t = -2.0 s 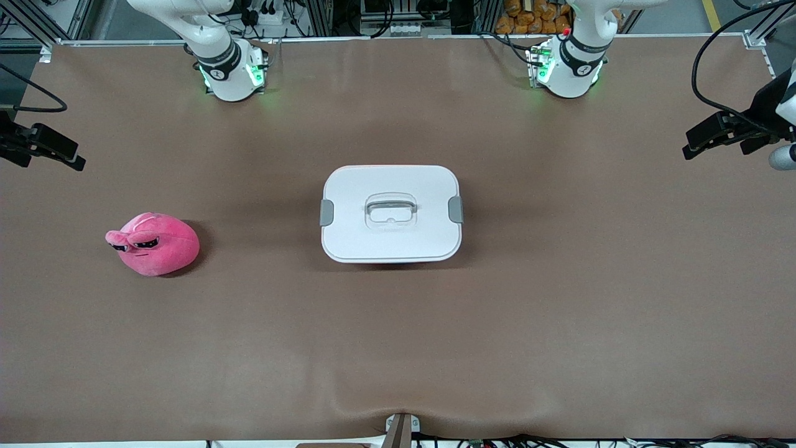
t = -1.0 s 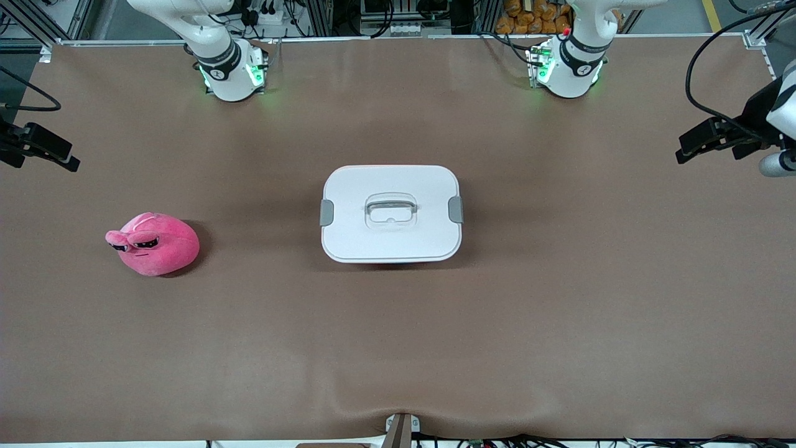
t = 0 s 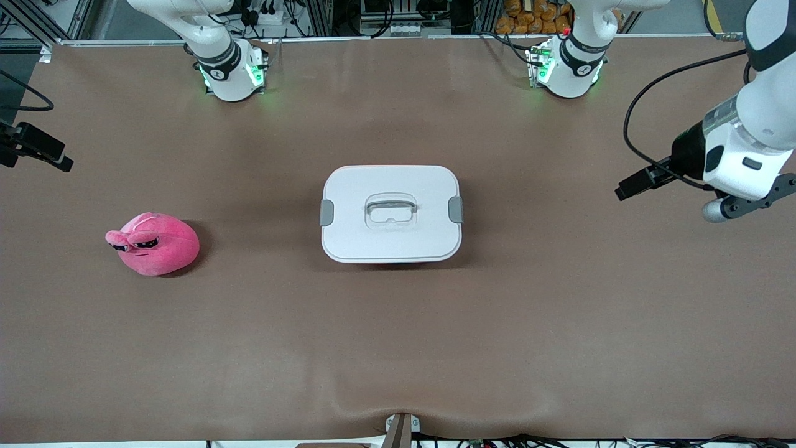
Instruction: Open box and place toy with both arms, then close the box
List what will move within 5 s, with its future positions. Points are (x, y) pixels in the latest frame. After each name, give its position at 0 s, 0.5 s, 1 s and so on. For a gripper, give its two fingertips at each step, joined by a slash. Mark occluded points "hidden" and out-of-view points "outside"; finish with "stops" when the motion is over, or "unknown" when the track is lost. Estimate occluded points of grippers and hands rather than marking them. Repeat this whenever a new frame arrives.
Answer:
robot's left gripper: (620, 195)/(661, 178) (562, 223)/(593, 196) (507, 236)/(525, 200) (470, 236)/(480, 197) (428, 229)/(433, 190) (412, 220)/(415, 183) (401, 218)/(400, 183) (397, 223)/(393, 191) (393, 220)/(390, 191) (392, 216)/(390, 195) (391, 212)/(390, 200)
robot's right gripper: (17, 163)/(69, 167) (18, 163)/(69, 167) (29, 171)/(79, 175) (56, 196)/(103, 196) (82, 231)/(124, 220) (102, 245)/(136, 221) (117, 249)/(138, 215) (133, 258)/(145, 222) (144, 256)/(149, 231) (147, 247)/(148, 242) (138, 254)/(140, 249)

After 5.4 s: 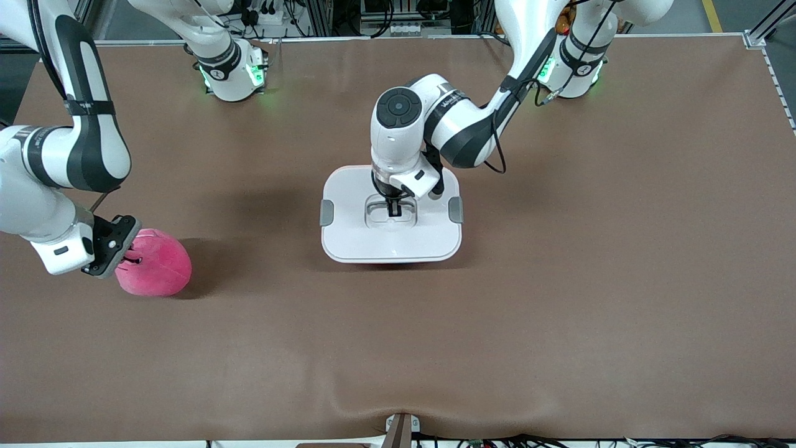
pink plush toy: (152, 261) (158, 260) (172, 254) (196, 245) (213, 233) (231, 222) (272, 216) (313, 210) (350, 204) (359, 205) (368, 206)
white box lid with handle: (392, 214) (392, 213) (392, 213) (391, 213) (403, 214) (416, 216) (457, 230) (497, 244) (534, 256) (539, 257) (544, 257)
robot's left gripper: (391, 210)/(390, 202) (390, 208)/(390, 205) (390, 208)/(390, 205) (389, 207)/(389, 205) (392, 200)/(392, 197) (416, 213)/(416, 210) (464, 243)/(464, 240) (508, 250)/(508, 247) (536, 253)/(536, 250) (544, 253)/(545, 250) (546, 254)/(547, 251)
robot's right gripper: (129, 259)/(132, 254) (130, 258)/(134, 253) (148, 249)/(153, 244) (172, 240)/(177, 235) (180, 225)/(186, 222) (207, 216)/(212, 213) (217, 213)/(222, 211) (280, 197)/(286, 196) (336, 195)/(342, 194) (354, 191)/(360, 190) (356, 198)/(361, 197)

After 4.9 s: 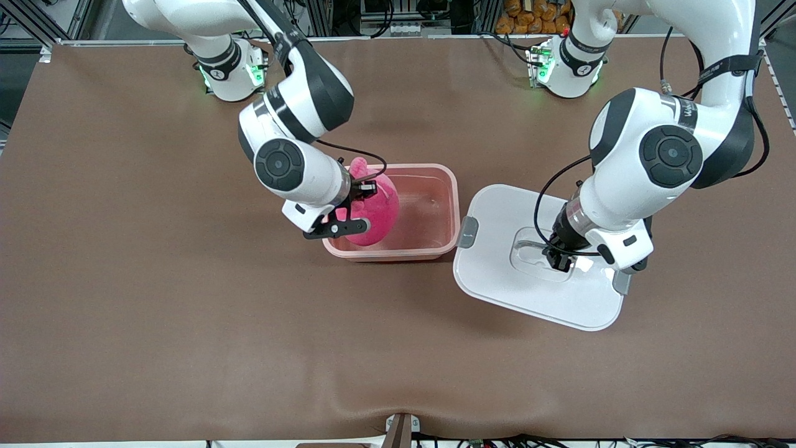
pink plush toy: (367, 205) (372, 208) (378, 211) (391, 213) stops
white box lid with handle: (544, 258) (545, 256) (546, 254) (546, 255) (547, 255) (547, 255) (549, 255) (550, 254) (552, 254) (513, 238) (476, 225)
robot's left gripper: (547, 254)/(547, 251) (550, 253)/(551, 250) (550, 251)/(550, 248) (550, 251)/(551, 248) (551, 251)/(552, 248) (551, 251)/(552, 248) (551, 251)/(552, 248) (551, 250)/(552, 247) (558, 251)/(558, 248) (517, 235)/(517, 232) (472, 220)/(472, 217)
robot's right gripper: (356, 197)/(361, 196) (355, 205)/(360, 205) (371, 208)/(376, 207) (400, 208)/(404, 208) (408, 209)/(427, 207) (400, 211)/(433, 207) (404, 210)/(439, 206) (411, 198)/(447, 192) (313, 213)/(353, 209) (181, 225)/(219, 219) (67, 177)/(116, 171)

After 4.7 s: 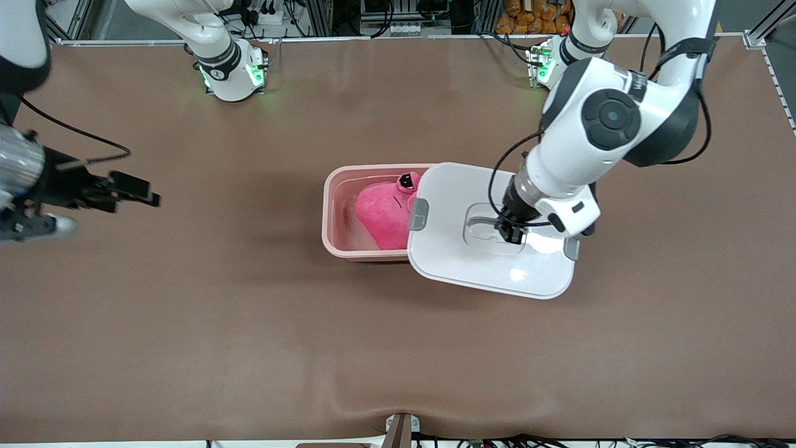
white box lid with handle: (494, 230) (460, 221) (434, 215) (417, 213) (404, 214) (397, 214) (392, 213) stops
robot's left gripper: (498, 228)/(498, 225) (456, 215)/(456, 212) (433, 210)/(433, 208) (415, 207)/(415, 204) (404, 209)/(404, 207) (393, 208)/(393, 206) (384, 204)/(384, 202) stops
robot's right gripper: (116, 206)/(156, 201) (45, 163)/(93, 158) (43, 162)/(92, 161) (41, 160)/(90, 161) stops

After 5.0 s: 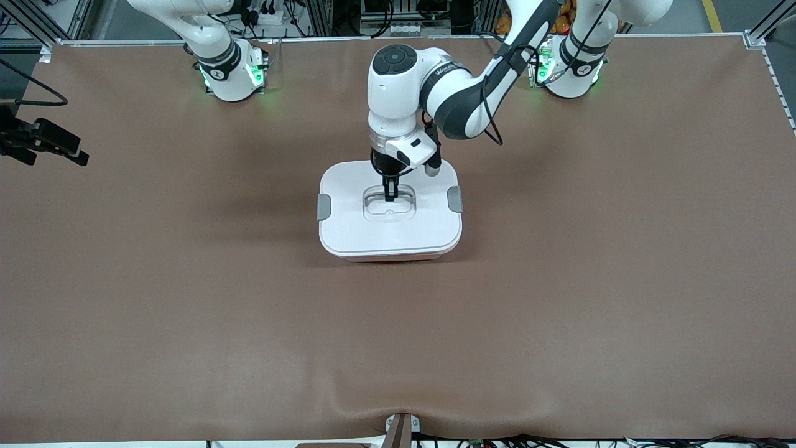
robot's left gripper: (389, 200)/(388, 197) (389, 200)/(389, 197) (388, 200)/(388, 198) (389, 202)/(389, 200) (390, 203)/(390, 200) (389, 203)/(389, 201) (388, 201)/(388, 199) (387, 201)/(387, 199) (388, 206)/(393, 184) (415, 200)/(425, 168) (481, 232)/(498, 198)

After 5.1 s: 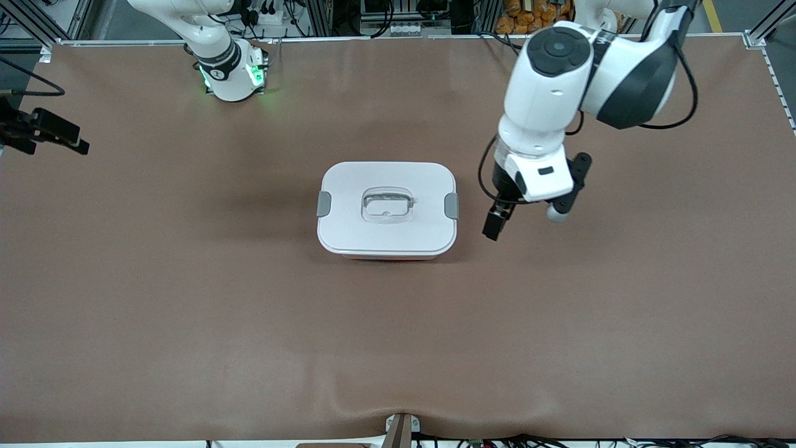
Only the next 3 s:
robot's left gripper: (490, 237)/(508, 203) (542, 256)/(567, 224) (586, 257)/(620, 233) (648, 223)/(691, 207) (683, 148)/(734, 136) (699, 141)/(753, 136) (697, 153)/(749, 149)

